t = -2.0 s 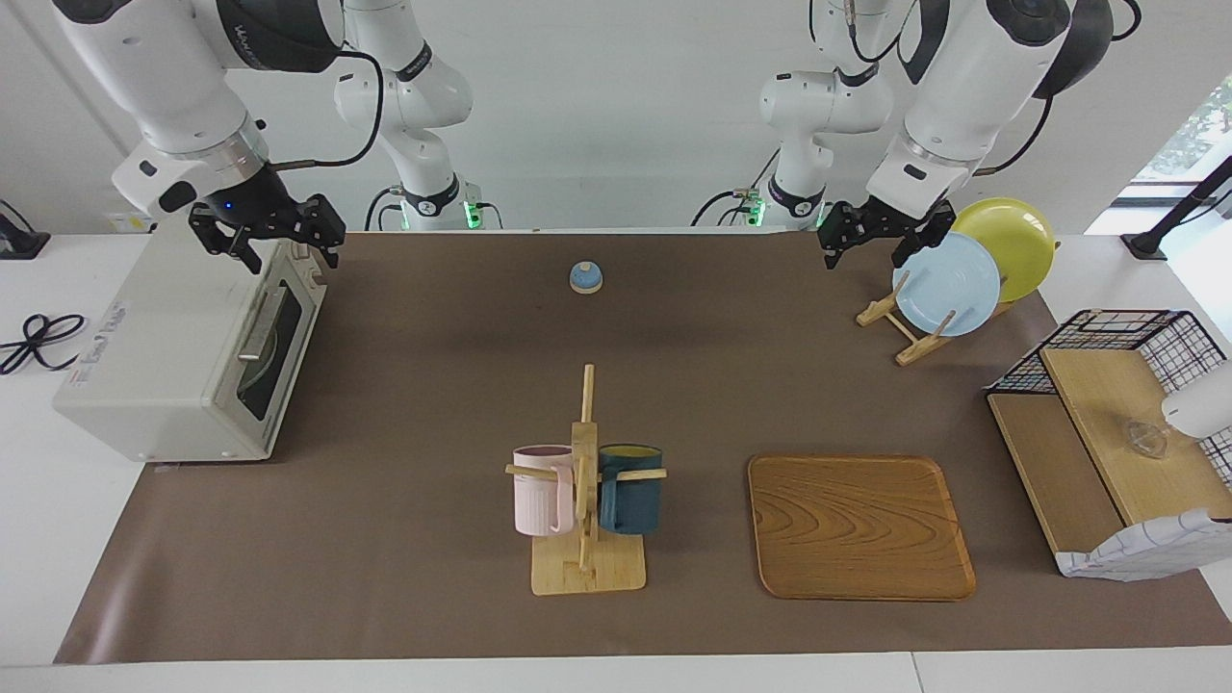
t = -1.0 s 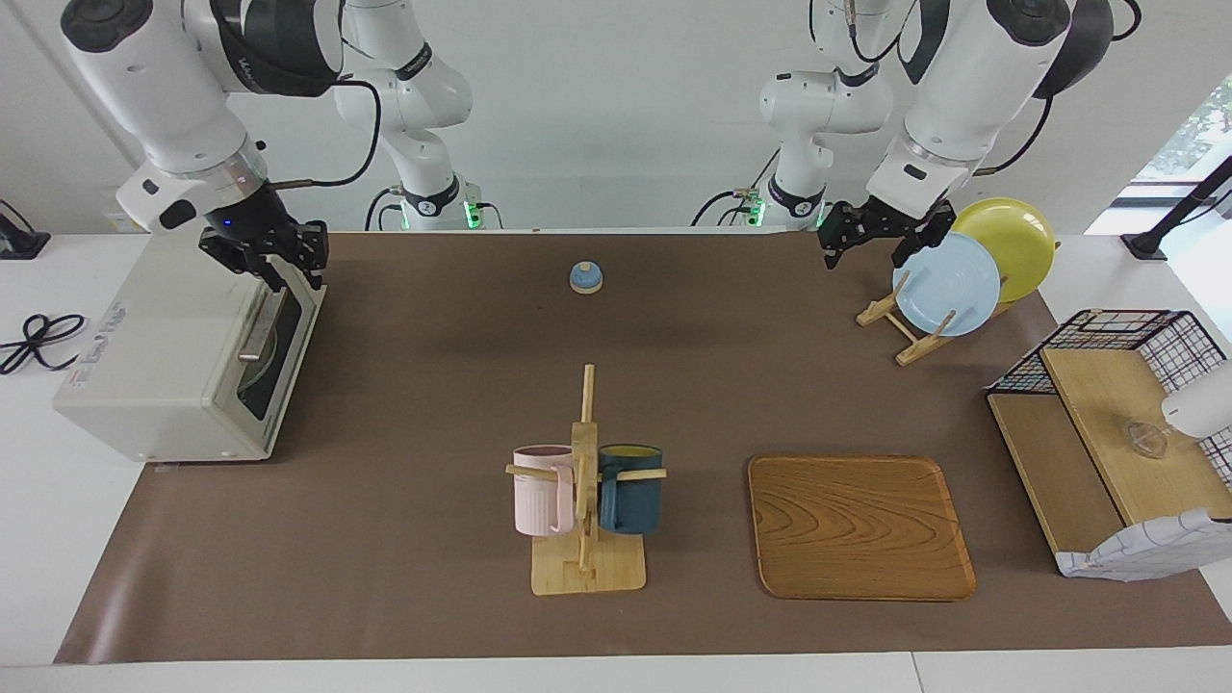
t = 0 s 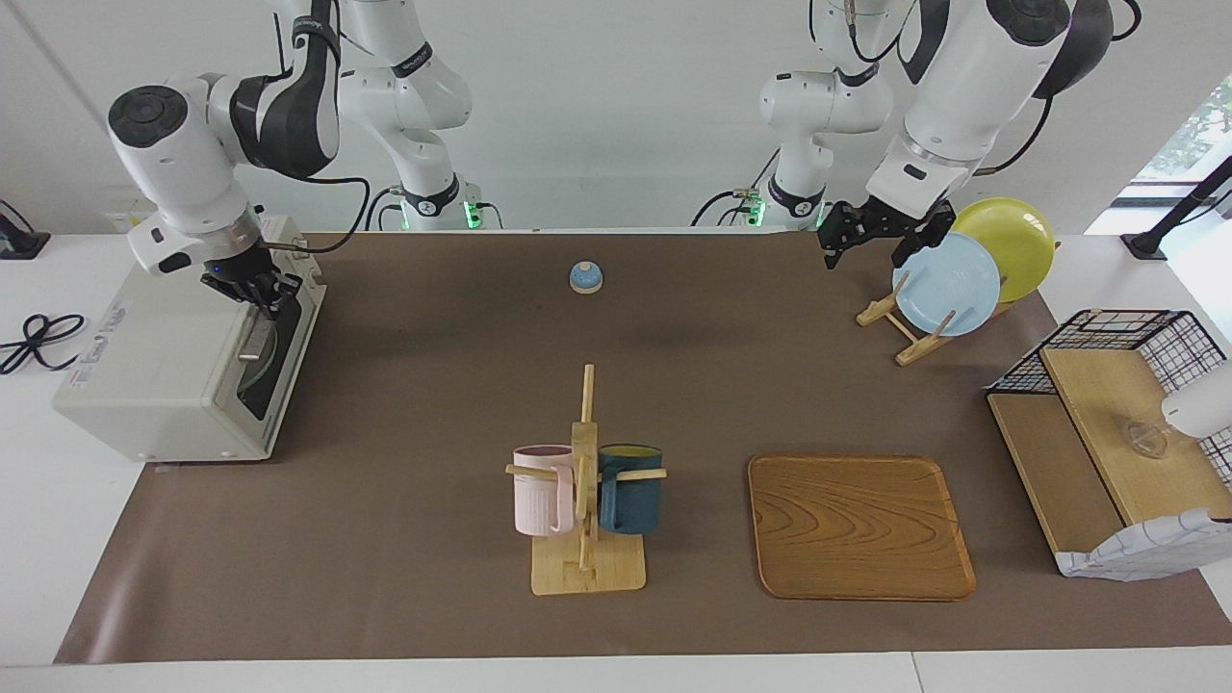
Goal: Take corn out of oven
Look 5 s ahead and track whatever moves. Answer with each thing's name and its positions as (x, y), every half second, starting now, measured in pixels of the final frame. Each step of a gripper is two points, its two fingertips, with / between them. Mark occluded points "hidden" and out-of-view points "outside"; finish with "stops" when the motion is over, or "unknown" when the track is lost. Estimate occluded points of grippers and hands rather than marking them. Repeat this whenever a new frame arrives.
oven door with glass window: (277, 352) (277, 352) (278, 352) (281, 352) (317, 362) (336, 374) stops
yellow corn cob: hidden hidden hidden (252, 352) (257, 352) (272, 354) stops
robot's right gripper: (272, 315)/(272, 315) (274, 316)/(274, 316) (263, 314)/(264, 315) (272, 317)/(273, 317) (353, 353)/(353, 353) (383, 381)/(384, 381) (390, 391)/(390, 391) (423, 381)/(426, 381) (334, 352)/(359, 355) (312, 359)/(335, 361) (318, 365)/(339, 366)

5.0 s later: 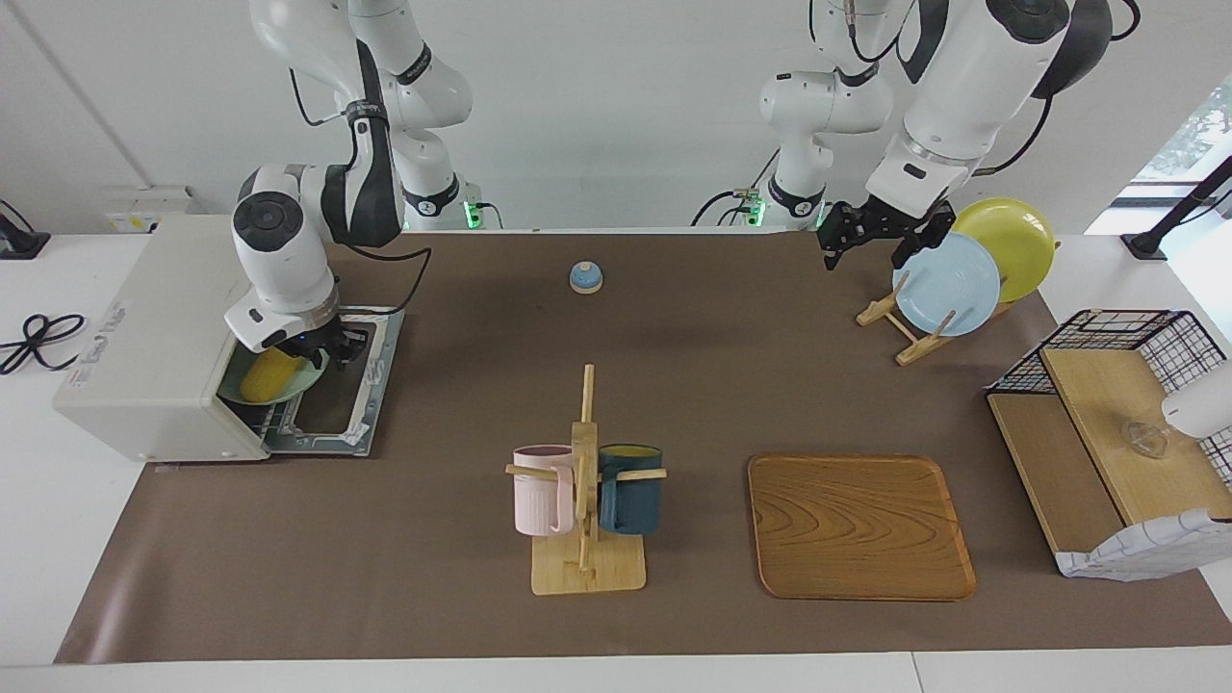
pale green plate: (270, 356) (270, 357) (338, 354) (456, 343) (551, 369) (586, 372) stops
yellow corn cob: (279, 354) (280, 355) (343, 351) (449, 338) (541, 365) (576, 367) (595, 369) stops
robot's left gripper: (834, 265)/(896, 263) (834, 265)/(896, 264) (834, 265)/(897, 264) (835, 265)/(898, 263) (835, 263)/(897, 263) (840, 264)/(904, 266) (845, 266)/(908, 270) (828, 272)/(890, 279) (758, 302)/(818, 311) (645, 341)/(701, 347) (588, 365)/(640, 368)
robot's right gripper: (318, 365)/(339, 366) (327, 361)/(330, 362) (369, 349)/(370, 349) (506, 331)/(507, 331) (617, 368)/(618, 368) (634, 367)/(635, 368) (628, 368)/(657, 371) (526, 355)/(534, 357) (408, 389)/(409, 389) (409, 385)/(409, 385) (396, 385)/(397, 385)

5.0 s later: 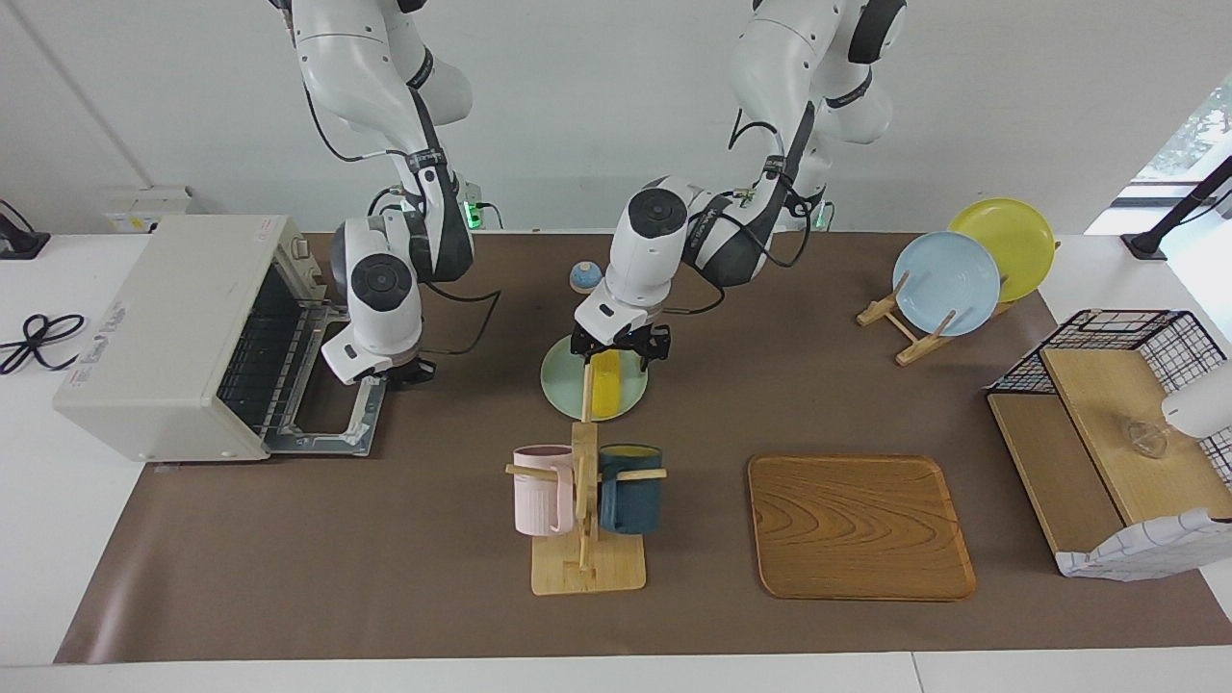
oven door with glass window: (339, 379) (335, 374) (302, 358) (291, 356) (291, 356) (291, 356) (291, 356) (279, 352) stops
yellow corn cob: (604, 372) (604, 372) (604, 372) (606, 372) (653, 385) (767, 423) (858, 488) (879, 537) (868, 542) stops
robot's left gripper: (587, 365)/(639, 368) (584, 376)/(635, 377) (579, 373)/(628, 374) (591, 379)/(618, 379) (611, 386)/(640, 383) (750, 432)/(782, 427) (846, 501)/(877, 493) (865, 547)/(895, 540) (848, 551)/(880, 546) (843, 549)/(893, 542) (871, 485)/(930, 477)
robot's right gripper: (396, 385)/(396, 385) (386, 378)/(386, 378) (325, 338)/(326, 338) (291, 305)/(291, 305) (306, 292)/(307, 292) (328, 327)/(329, 327) (321, 331)/(322, 331) (303, 320)/(304, 320) (286, 295)/(287, 295) (269, 268)/(320, 268) (258, 260)/(328, 258)

